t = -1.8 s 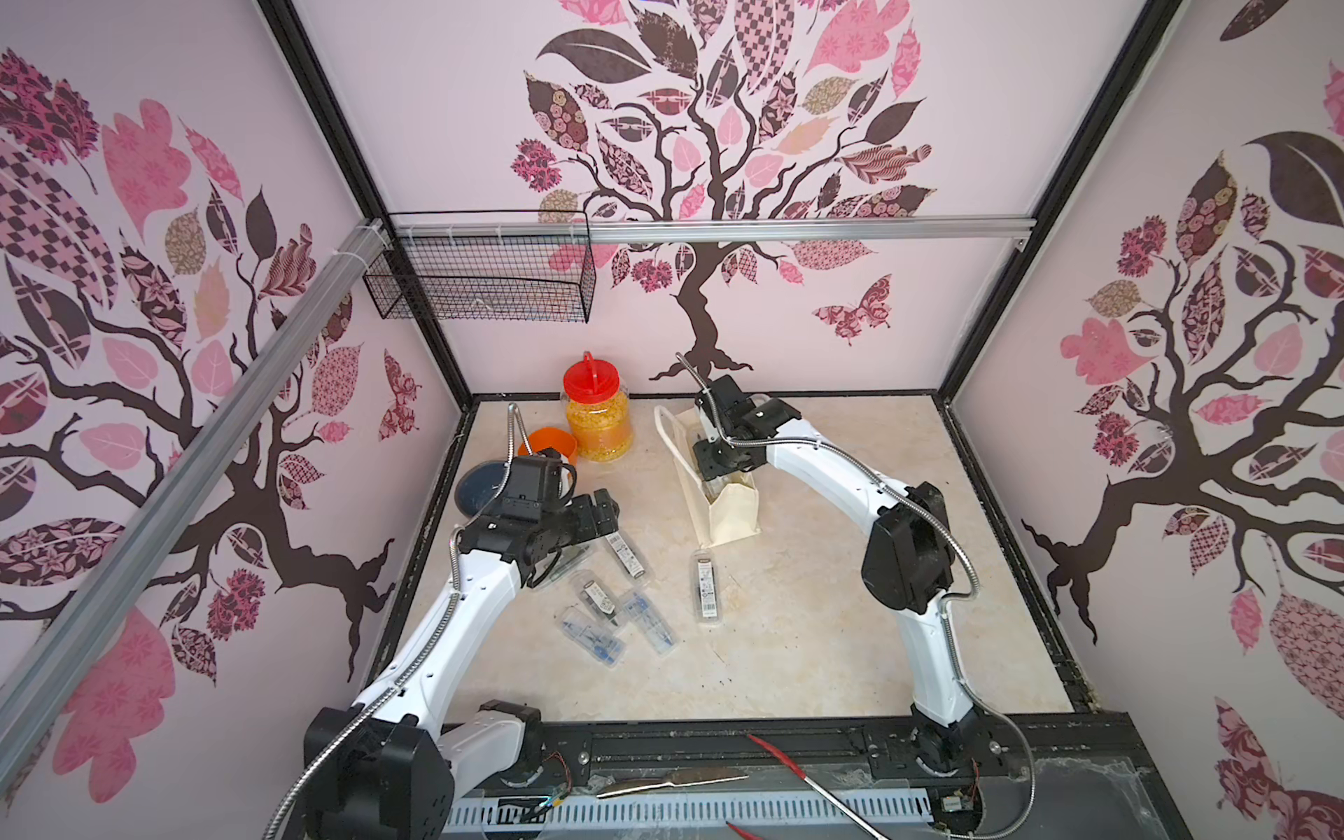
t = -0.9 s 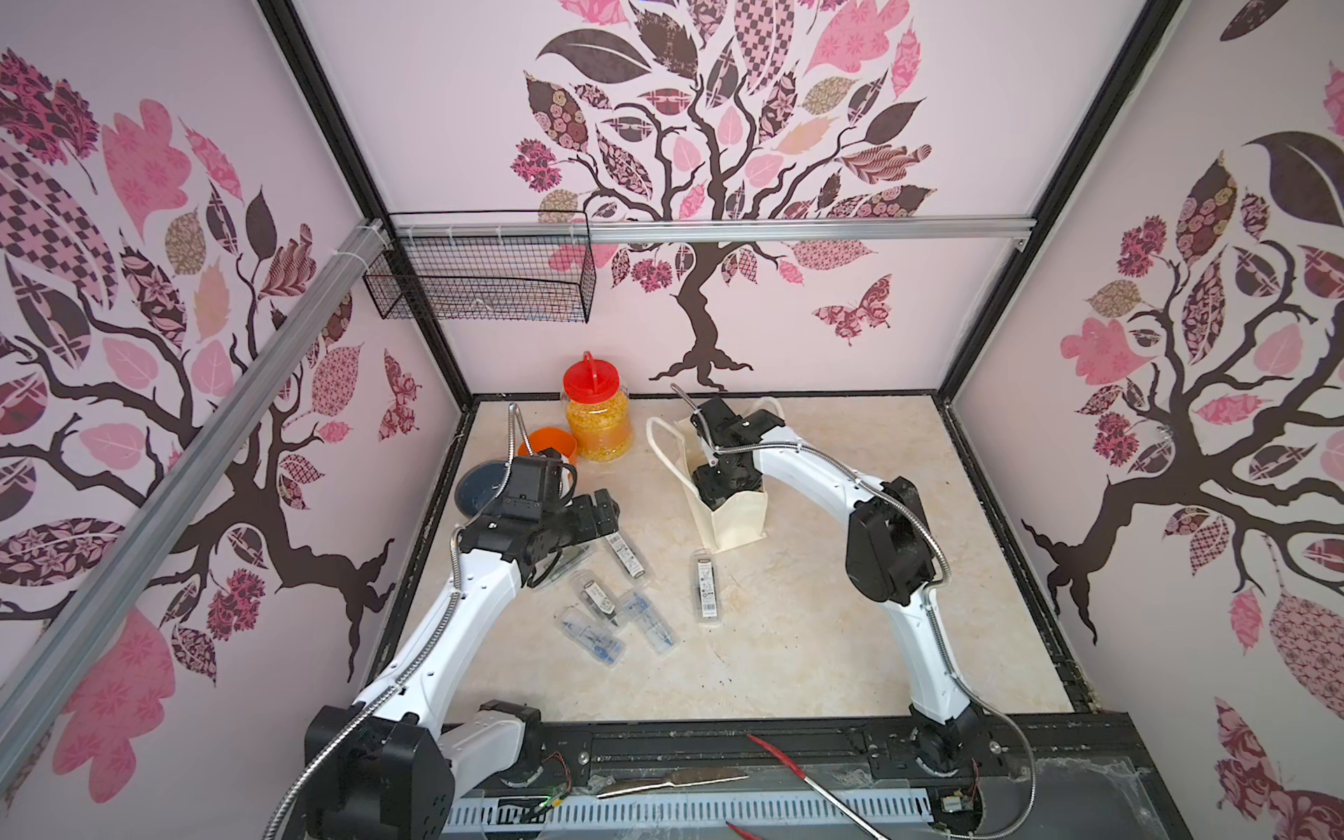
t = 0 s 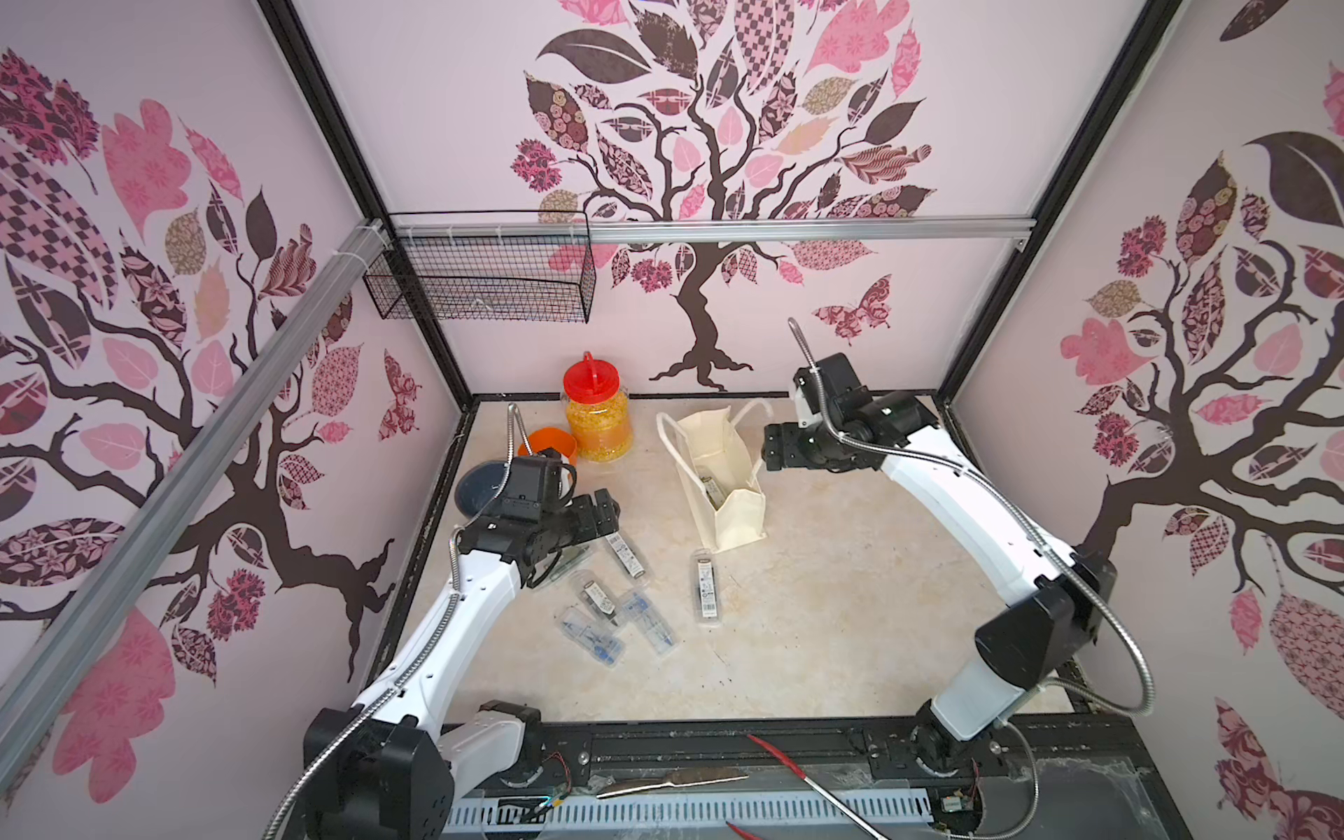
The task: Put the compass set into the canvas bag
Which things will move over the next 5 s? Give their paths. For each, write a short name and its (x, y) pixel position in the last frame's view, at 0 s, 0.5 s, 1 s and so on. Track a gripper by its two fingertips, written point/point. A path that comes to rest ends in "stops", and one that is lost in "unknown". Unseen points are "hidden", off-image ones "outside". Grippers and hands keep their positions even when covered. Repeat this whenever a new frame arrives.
robot's right gripper: (761, 456)/(808, 455) (745, 542)/(788, 548) (716, 560)/(758, 564) (691, 566)/(734, 567) (692, 569)/(734, 561) (718, 589)/(755, 574) (721, 595)/(752, 564) (724, 589)/(751, 554) (721, 529)/(754, 504) (713, 503)/(746, 478) (720, 550)/(749, 518)

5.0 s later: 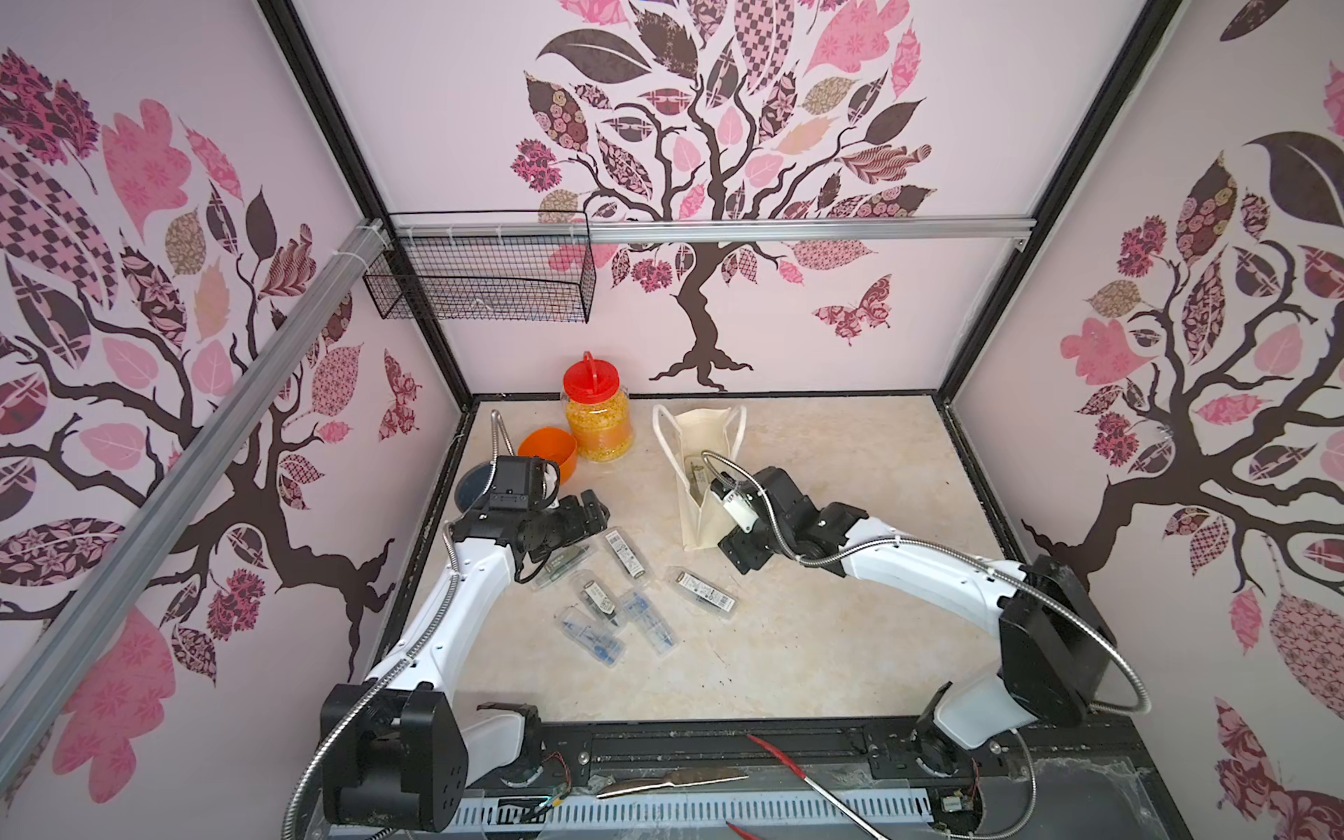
white-labelled compass case: (706, 592) (706, 592) (706, 592) (704, 594) (703, 594) (708, 588) (711, 571) (703, 535) (693, 463) (693, 435) (699, 451)
robot's right gripper: (720, 550)/(749, 518) (710, 604)/(729, 567) (704, 609)/(721, 574) (703, 617)/(720, 582) (704, 615)/(720, 584) (707, 610)/(720, 587) (710, 595)/(724, 573) (710, 568)/(726, 546) (695, 461)/(720, 446) (678, 437)/(703, 430) (686, 446)/(711, 442)

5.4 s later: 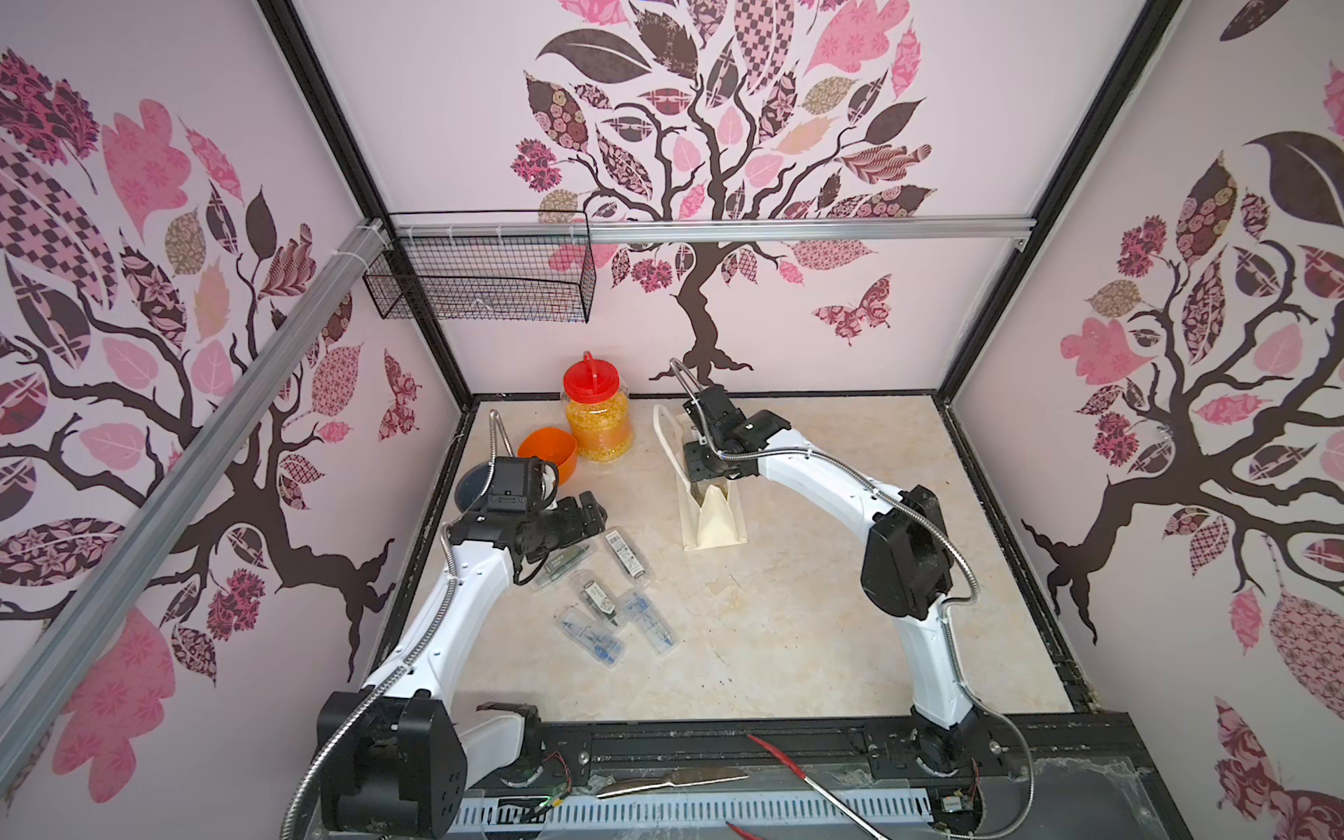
robot's left gripper: (559, 536)/(605, 515) (559, 537)/(605, 517) (558, 540)/(604, 520) (550, 558)/(599, 539) (571, 557)/(616, 531) (593, 561)/(632, 532) (606, 563)/(640, 540) (611, 570)/(643, 549) (612, 574)/(641, 555) (617, 571)/(638, 557) (613, 551)/(635, 539)
robot's right gripper: (689, 466)/(714, 461) (691, 483)/(716, 478) (689, 493)/(721, 487) (685, 468)/(724, 459) (714, 447)/(759, 434) (781, 475)/(828, 467) (786, 484)/(834, 476) stops

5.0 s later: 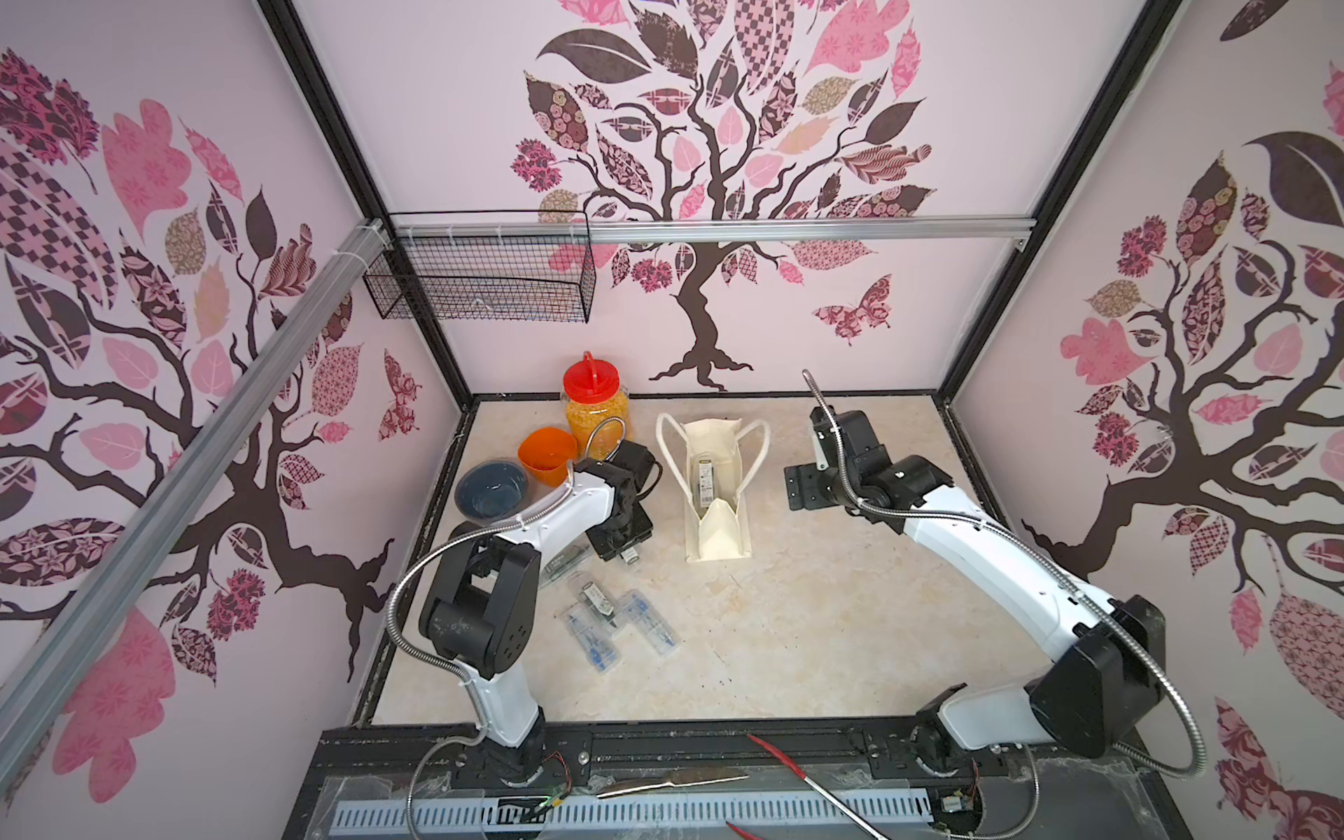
white-labelled compass case: (624, 544) (660, 500) (691, 465) (699, 467) (708, 469) (713, 475) (717, 485) stops
robot's left gripper: (613, 552)/(635, 539) (619, 476)/(644, 469) (682, 449)/(708, 450) (703, 451)/(728, 453) (707, 458)/(731, 458) (703, 462)/(727, 461) (709, 476)/(734, 476) (707, 492)/(734, 491) (701, 484)/(741, 483) (677, 428)/(724, 428) (554, 454)/(604, 447)

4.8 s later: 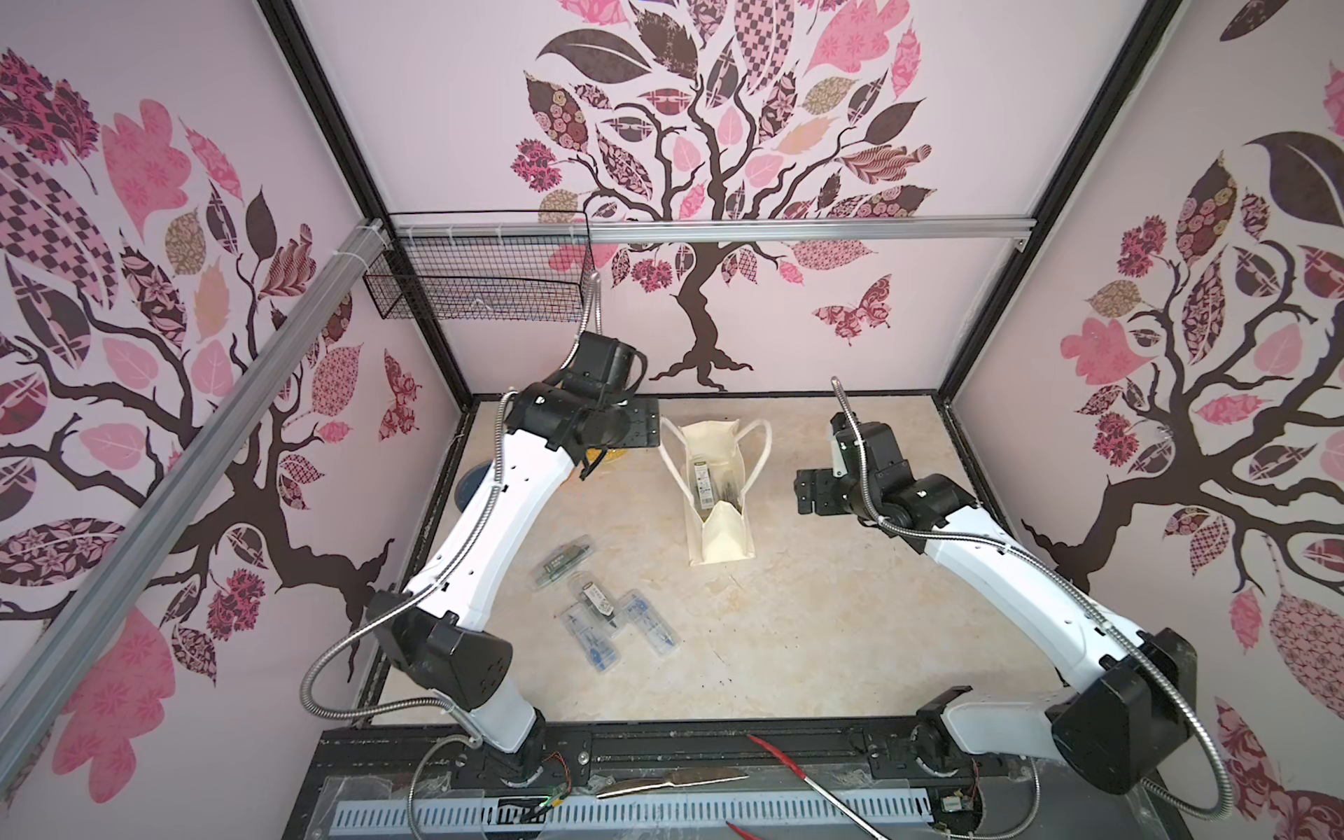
robot's left gripper: (603, 426)/(652, 424) (534, 505)/(583, 496) (528, 554)/(578, 545) (528, 562)/(580, 560) (535, 554)/(587, 553) (540, 551)/(588, 550) (542, 553)/(588, 550) (541, 540)/(590, 538) (540, 552)/(590, 550) (542, 560)/(590, 559) (547, 564)/(590, 556)

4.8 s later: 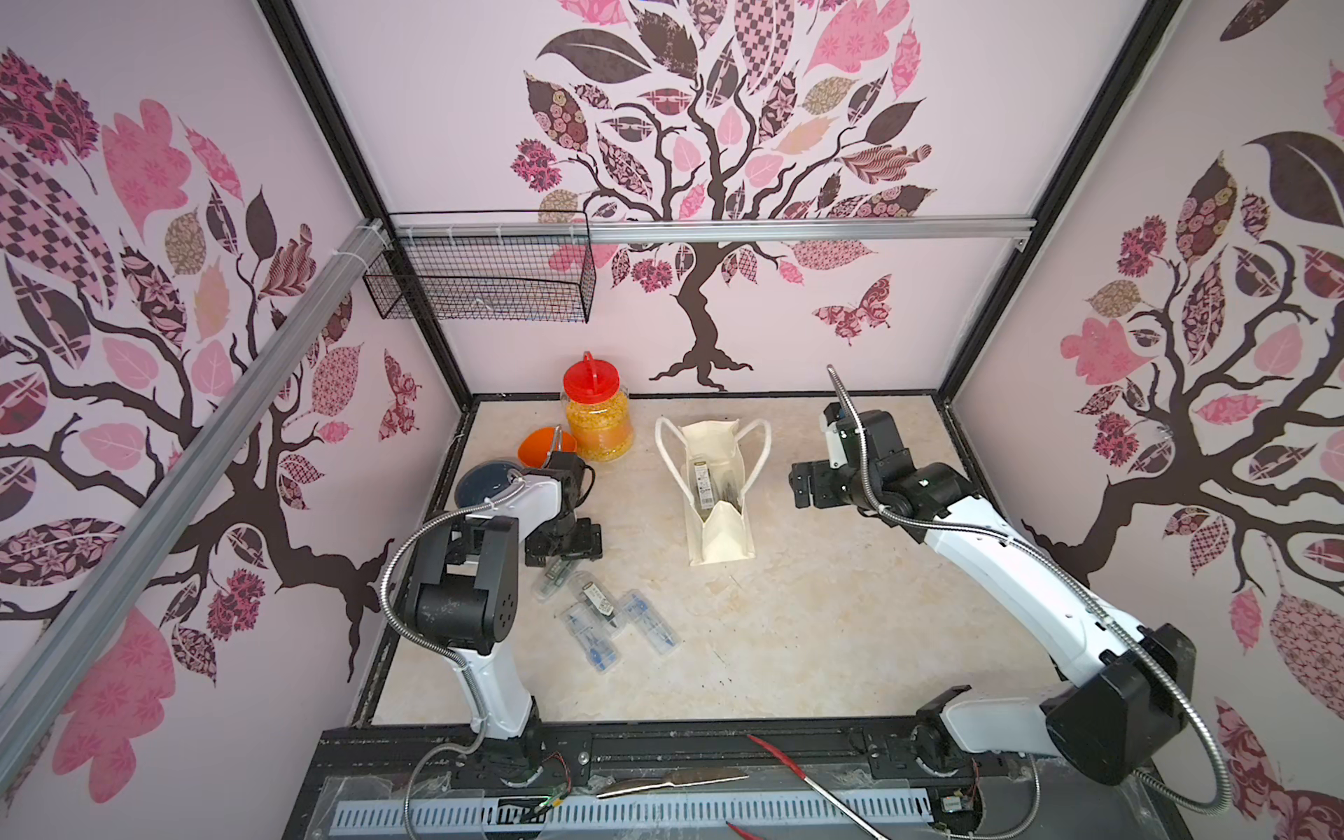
greenish clear compass case: (559, 571) (565, 565) (567, 561) (567, 564) (569, 560) (572, 553) (573, 547) (580, 546) (583, 544) (582, 544) (606, 470)
robot's left gripper: (545, 563)/(591, 558) (551, 563)/(592, 550) (545, 546)/(588, 533) (544, 557)/(587, 552) (551, 563)/(586, 560) (559, 557)/(583, 556) (551, 544)/(590, 540) (565, 545)/(598, 541) (571, 545)/(595, 542) (568, 540)/(591, 537) (592, 469)/(616, 464)

